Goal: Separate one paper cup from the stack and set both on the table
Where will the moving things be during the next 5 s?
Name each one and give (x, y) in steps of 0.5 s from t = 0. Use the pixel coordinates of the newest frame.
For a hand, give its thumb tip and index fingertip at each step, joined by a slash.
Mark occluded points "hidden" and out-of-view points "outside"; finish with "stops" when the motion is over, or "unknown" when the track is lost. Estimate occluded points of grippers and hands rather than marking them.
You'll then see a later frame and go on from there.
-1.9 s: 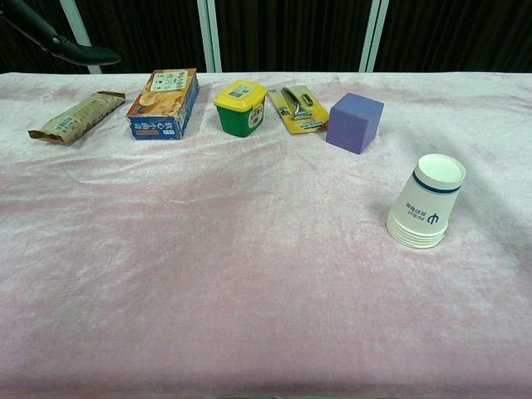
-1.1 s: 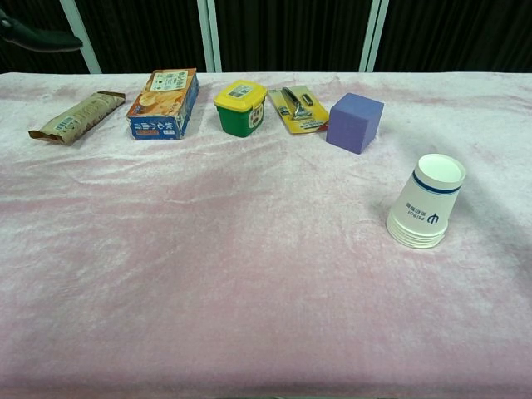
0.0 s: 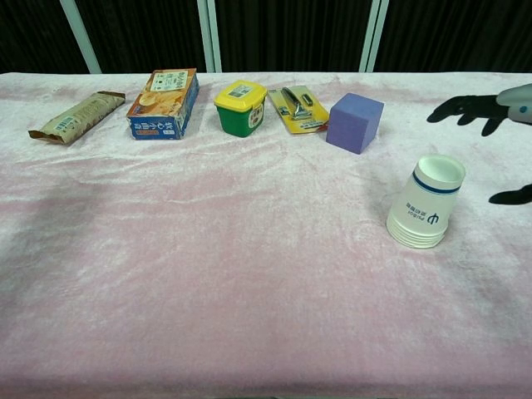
stack of white paper cups: (426, 201) (426, 201) (426, 201) (422, 194) (437, 117) (439, 35) (411, 5) (383, 15) (353, 26) (349, 21) (342, 23)
single white paper cup: (423, 208) (423, 208) (423, 208) (419, 200) (429, 125) (429, 40) (398, 8) (367, 19) (335, 29) (332, 24) (323, 25)
left robot hand: outside outside outside outside outside outside (235, 1)/(233, 0) outside outside (264, 0)/(276, 0) (270, 1)/(281, 0)
right robot hand: (490, 200)/(427, 121) (449, 214)/(393, 151) (440, 218)/(396, 173) (431, 207)/(398, 174) (446, 121)/(419, 90) (469, 34)/(444, 31) (443, 0)/(420, 17) (403, 0)/(382, 37) (370, 0)/(349, 55) (366, 0)/(345, 50) (358, 0)/(337, 52)

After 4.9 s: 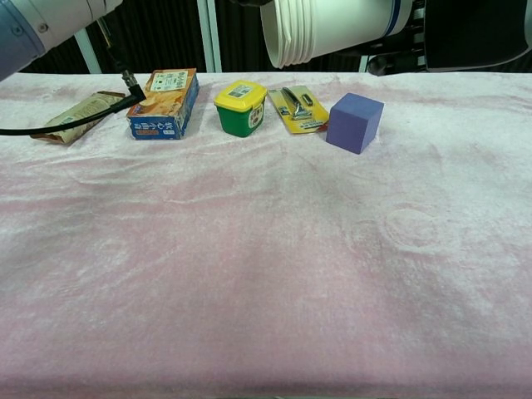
stack of white paper cups: (341, 22) (345, 23) (348, 23) (348, 25) (354, 20) (389, 12) (432, 30) (458, 97) (437, 168) (412, 195) (407, 197)
single white paper cup: (322, 25) (327, 26) (329, 26) (329, 26) (333, 23) (313, 21) (221, 37) (93, 90) (44, 139) (48, 165) (45, 184)
left robot hand: (270, 1)/(281, 0) (268, 1)/(281, 0) (266, 1)/(281, 0) (269, 1)/(281, 0) (266, 1)/(278, 0) (247, 0)/(262, 0) (192, 4)/(205, 1) (96, 52)/(102, 47) (52, 105)/(54, 100) (59, 132)/(63, 129) (65, 139)/(73, 138)
right robot hand: (357, 0)/(337, 52) (362, 0)/(340, 53) (364, 0)/(342, 53) (366, 0)/(343, 57) (372, 0)/(351, 49) (404, 0)/(383, 39) (446, 8)/(427, 43) (465, 90)/(444, 86) (438, 181)/(415, 148) (412, 212)/(390, 177) (408, 214)/(386, 180)

